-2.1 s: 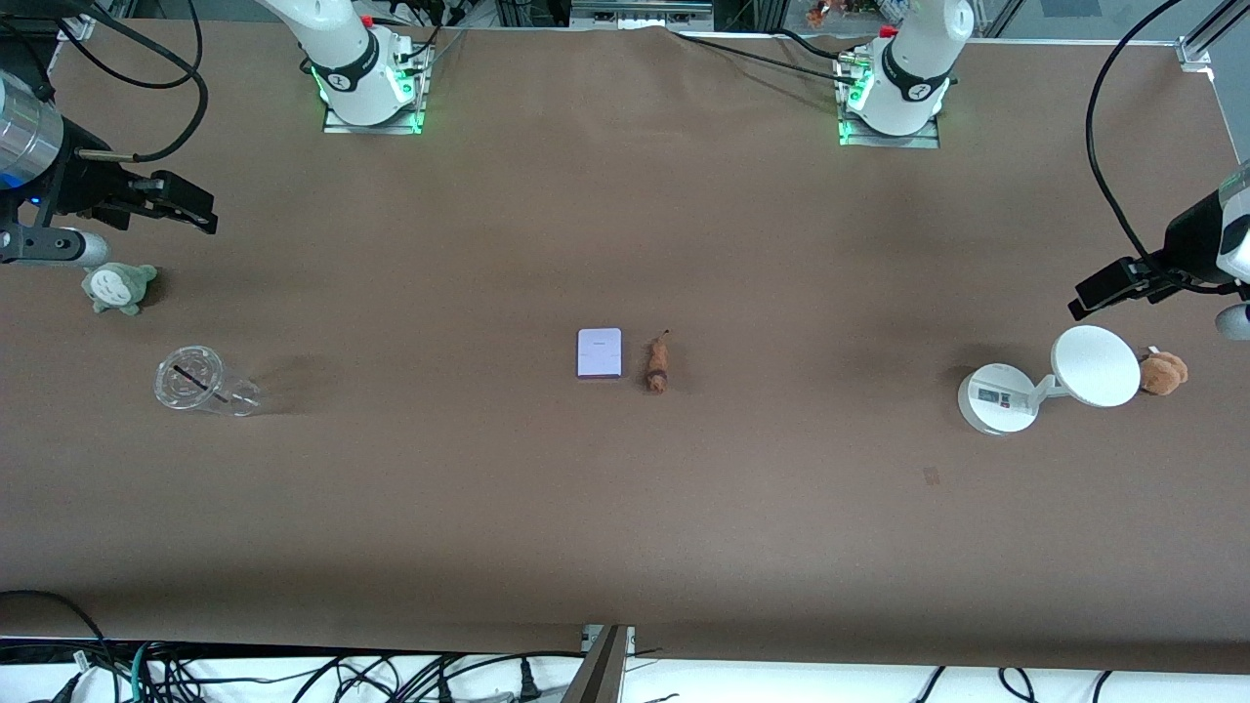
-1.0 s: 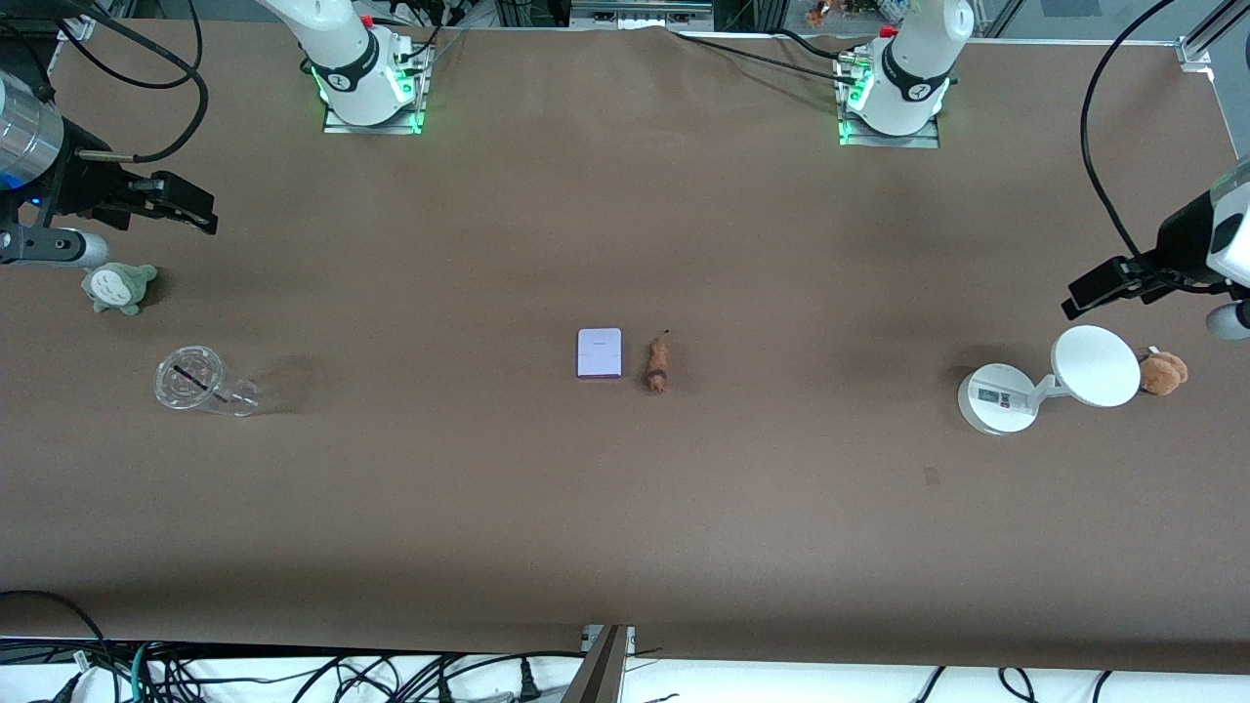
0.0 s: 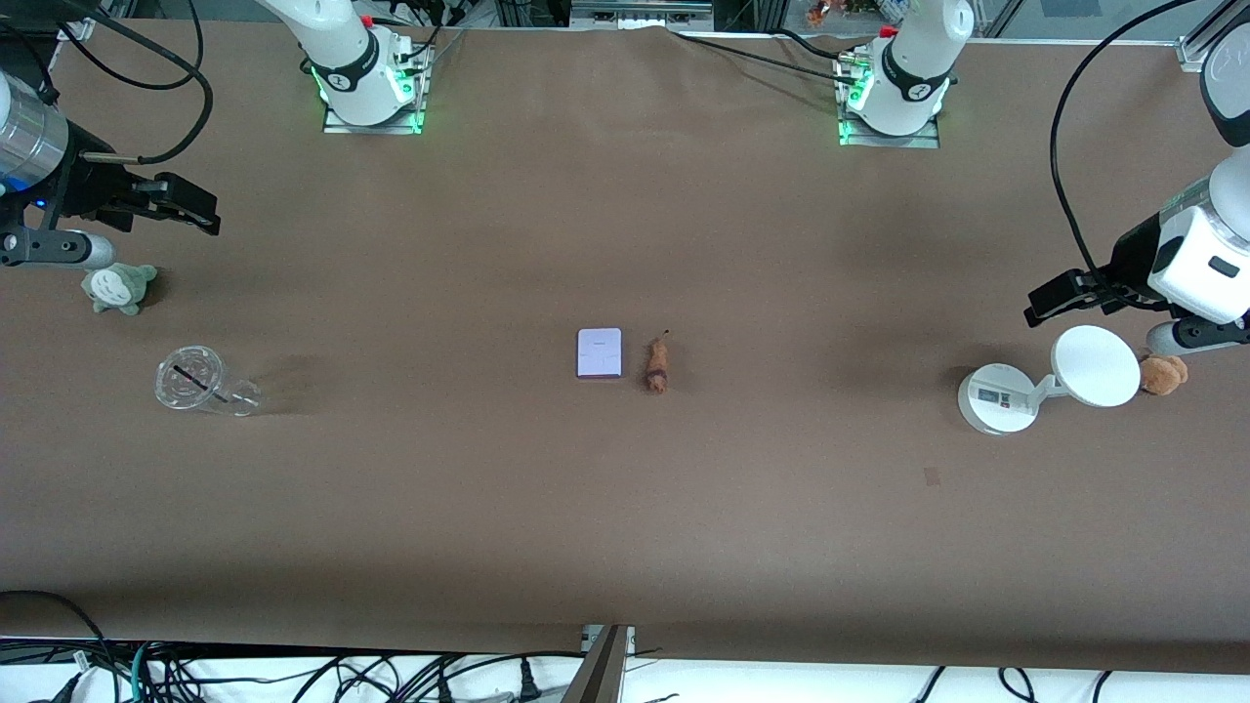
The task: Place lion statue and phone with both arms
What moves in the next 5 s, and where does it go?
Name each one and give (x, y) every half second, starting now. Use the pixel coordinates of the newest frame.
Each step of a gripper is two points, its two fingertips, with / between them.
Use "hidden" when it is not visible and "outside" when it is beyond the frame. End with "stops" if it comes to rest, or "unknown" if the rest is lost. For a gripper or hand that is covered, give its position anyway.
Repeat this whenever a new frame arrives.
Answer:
robot's left gripper: (1029, 319)/(1098, 307) (995, 318)/(1066, 310) (966, 337)/(1032, 333) (879, 319)/(942, 305) (806, 305)/(867, 283) (707, 348)/(763, 329) (653, 343)/(704, 327) (638, 362)/(689, 346) (624, 367)/(673, 353) (631, 370)/(668, 360) (639, 370)/(657, 366)
robot's right gripper: (133, 224)/(213, 228) (132, 225)/(211, 228) (135, 227)/(214, 230) (174, 257)/(249, 259) (183, 266)/(257, 268) (183, 267)/(256, 269) (178, 270)/(252, 273) (175, 273)/(249, 273) (174, 273)/(248, 273) (173, 273)/(248, 274) (182, 284)/(256, 284)

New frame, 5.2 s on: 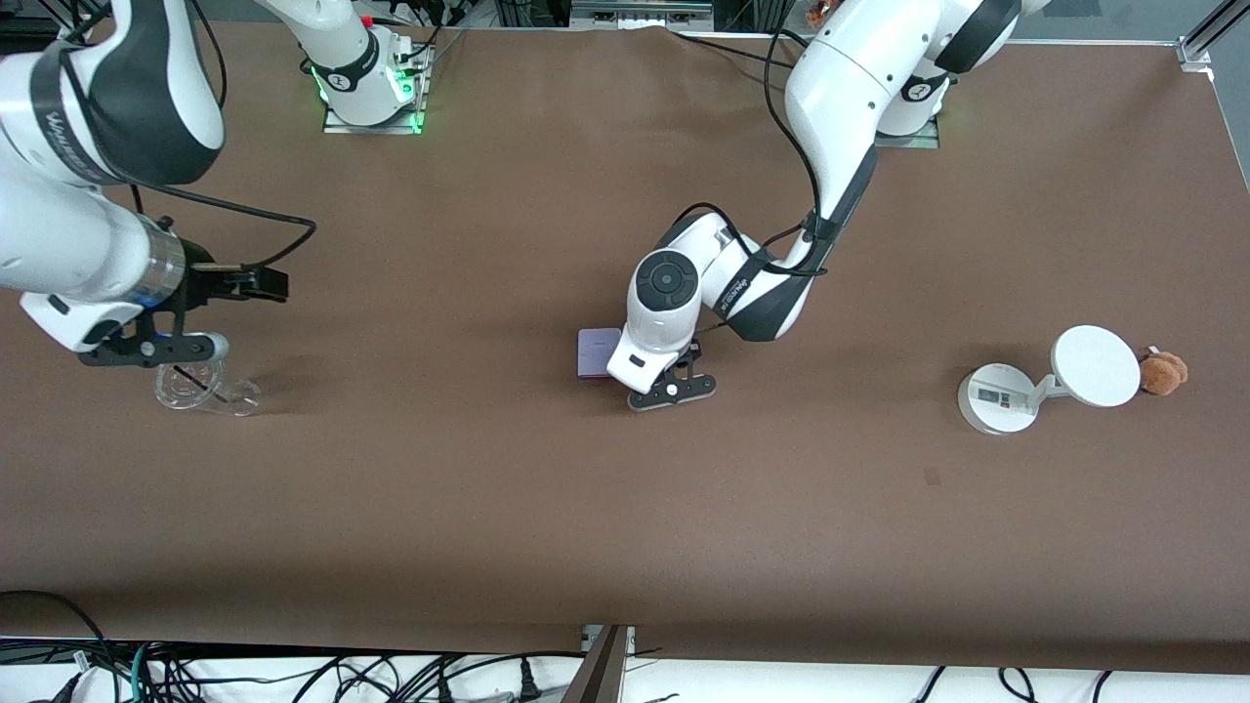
lavender phone: (600, 351) (600, 351) (600, 351) (600, 351) (600, 351) (600, 351) (600, 351) (585, 360) (556, 377) (527, 394) (431, 412)
robot's left gripper: (643, 374)/(660, 370) (712, 398)/(729, 395) (832, 419)/(850, 418) (916, 419)/(934, 420) (920, 426)/(937, 428) (915, 429)/(932, 431) (910, 428)/(927, 430) (906, 428)/(922, 430) (898, 427)/(915, 429) stops
robot's right gripper: (206, 296)/(277, 294) (293, 340)/(357, 333) (415, 360)/(475, 352) (511, 345)/(567, 345) (565, 346)/(617, 347) (577, 350)/(626, 350) (577, 350)/(626, 351) (577, 353)/(620, 354) (573, 357)/(616, 358) (518, 384)/(562, 388) (403, 411)/(450, 414)

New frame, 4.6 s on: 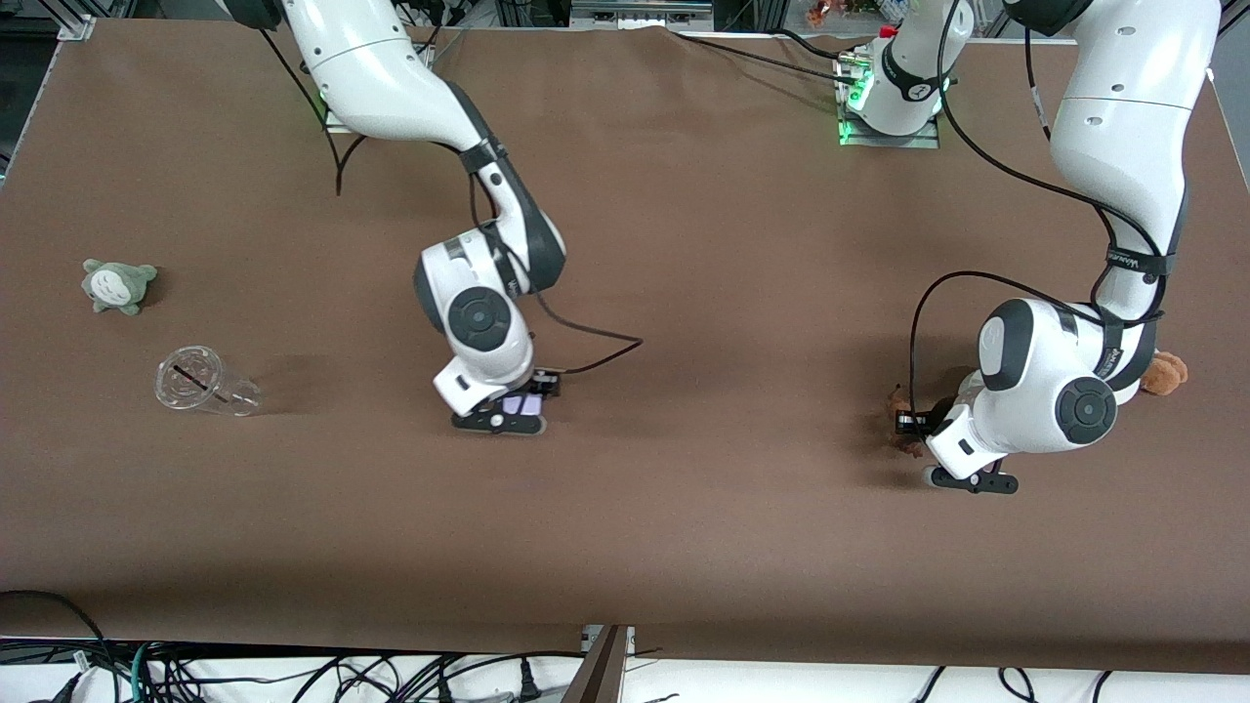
lavender phone: (520, 398) (404, 416) (349, 413) (317, 404) stops
robot's left gripper: (898, 427)/(914, 429) (892, 426)/(920, 430) (882, 424)/(928, 428) (908, 405)/(962, 406) (968, 306)/(1035, 298) (1039, 206)/(1122, 197) (1031, 176)/(1116, 168) (1045, 162)/(1136, 161) (1046, 189)/(1130, 189) (1056, 197)/(1141, 196) (1078, 205)/(1165, 202)
robot's right gripper: (493, 391)/(538, 395) (378, 415)/(424, 417) (320, 414)/(367, 413) (292, 403)/(337, 403) (289, 404)/(333, 405) (289, 405)/(334, 405) (260, 412)/(316, 411) (188, 374)/(257, 369) (142, 310)/(219, 300) (115, 235)/(194, 223) (108, 193)/(189, 182)

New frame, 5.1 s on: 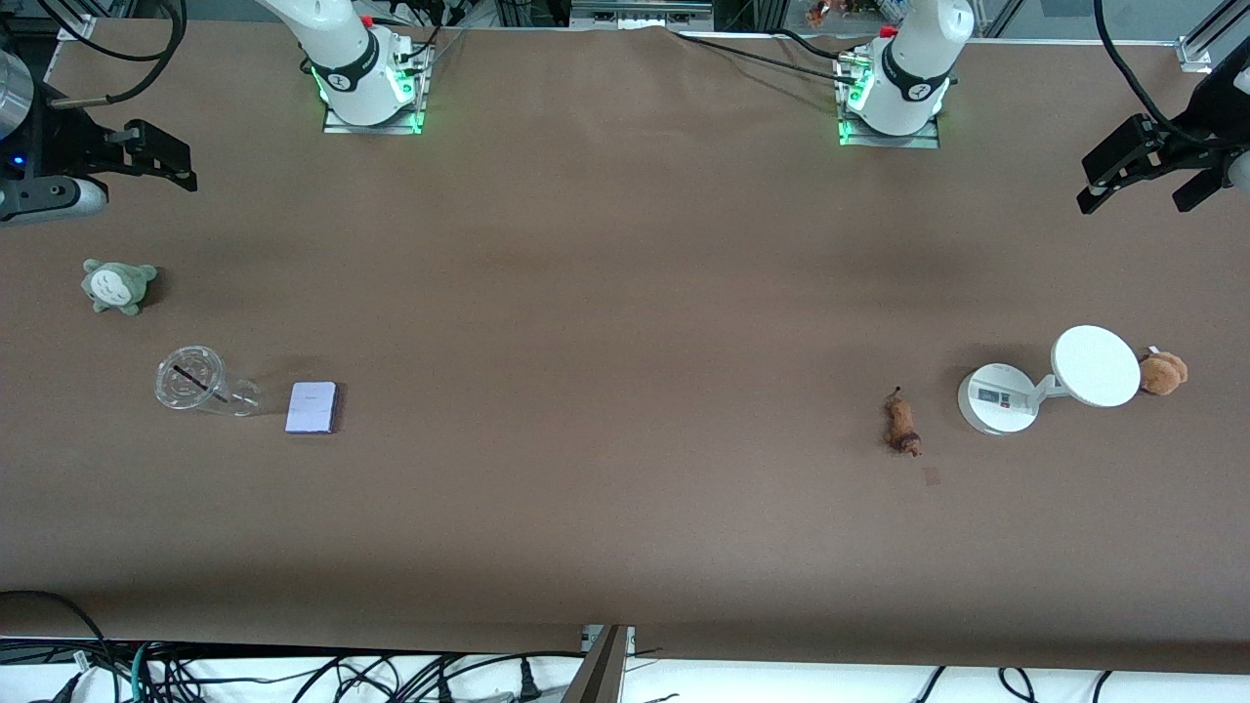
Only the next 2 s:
robot's left gripper: (1082, 206)/(1170, 204) (1080, 215)/(1168, 213) (1069, 214)/(1158, 214) (1055, 223)/(1143, 224) (1057, 228)/(1145, 228)

